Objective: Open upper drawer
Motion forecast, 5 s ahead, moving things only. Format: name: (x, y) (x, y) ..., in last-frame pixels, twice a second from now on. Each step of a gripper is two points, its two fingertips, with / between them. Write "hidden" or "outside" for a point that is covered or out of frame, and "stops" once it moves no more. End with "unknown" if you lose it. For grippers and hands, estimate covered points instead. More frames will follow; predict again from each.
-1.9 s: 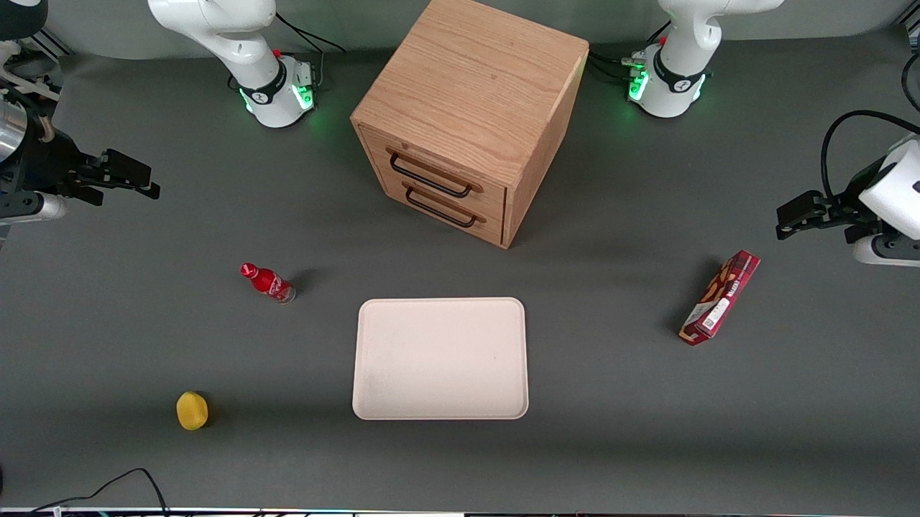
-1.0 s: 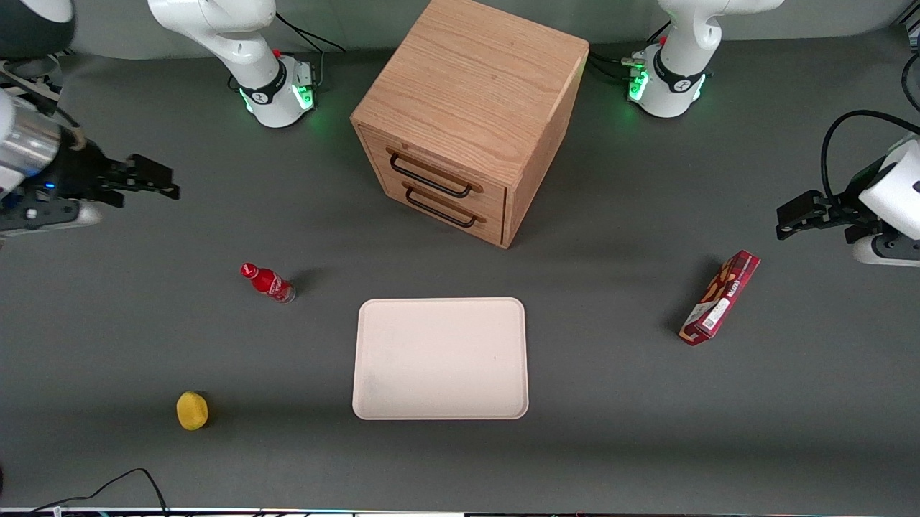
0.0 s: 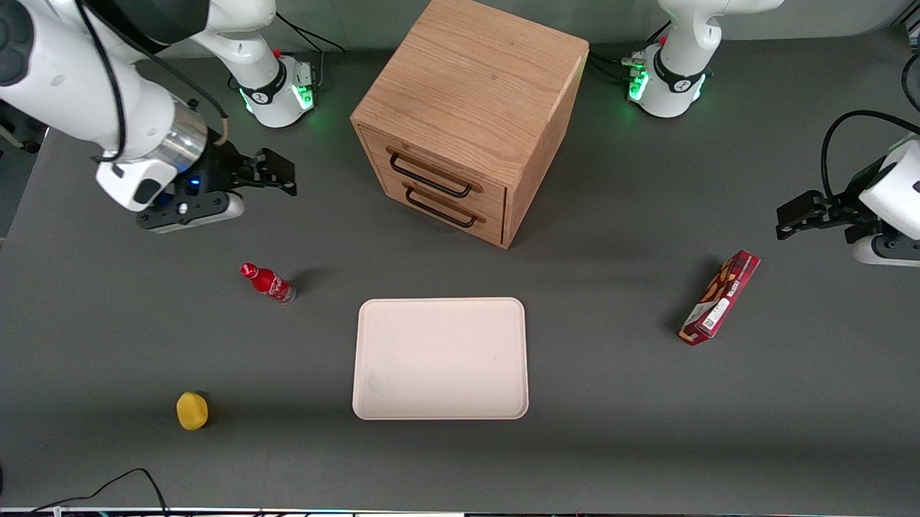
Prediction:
gripper: (245, 202)/(295, 191) (311, 212)/(359, 197) (368, 210)/(411, 184) (389, 215)/(423, 181) (408, 210)/(435, 170) (409, 215)/(432, 174) (413, 216)/(434, 176) (414, 219)/(435, 179) (416, 223)/(437, 185) (417, 225)/(438, 187) (410, 238)/(431, 200)

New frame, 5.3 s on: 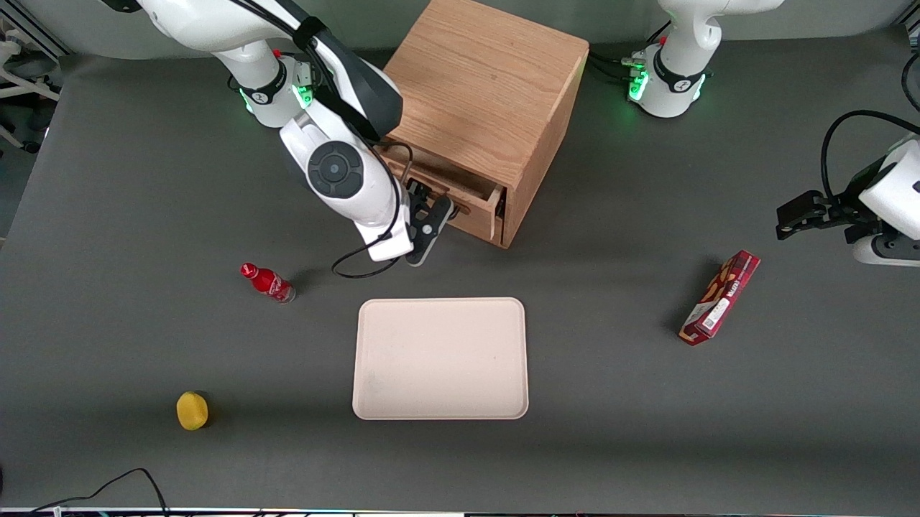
wooden upper drawer with black handle: (454, 136) (445, 152) (439, 163) (434, 173) (427, 186) (419, 200) (412, 212) (407, 221) stops
gripper: (403, 247)/(424, 208) (391, 263)/(413, 223) (390, 280)/(412, 240) (383, 292)/(404, 251) (367, 306)/(389, 265) (357, 320)/(380, 279) (352, 340)/(376, 299) (342, 355)/(368, 314) (340, 357)/(365, 316) (335, 354)/(360, 312) (320, 330)/(349, 286)

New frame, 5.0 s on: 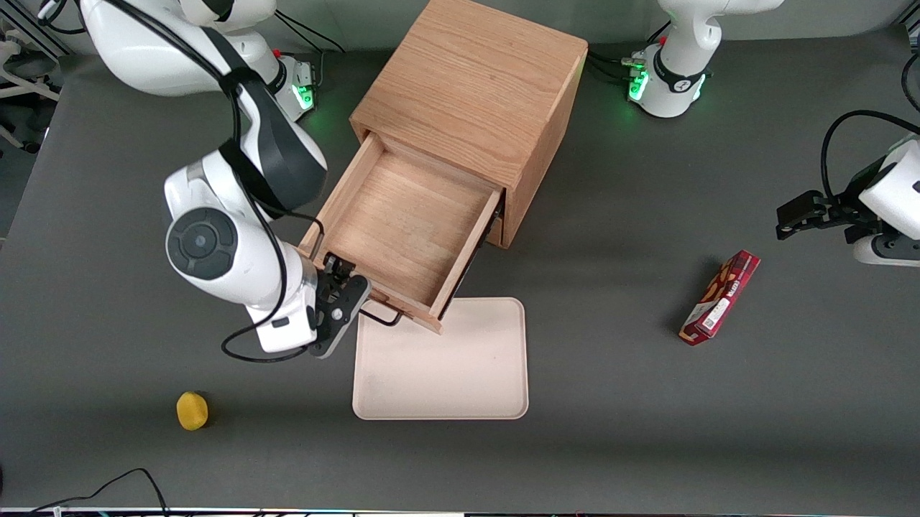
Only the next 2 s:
gripper: (321, 331)/(349, 287) (246, 292)/(289, 247) (114, 237)/(168, 199) (92, 203)/(154, 184) (77, 167)/(135, 150)

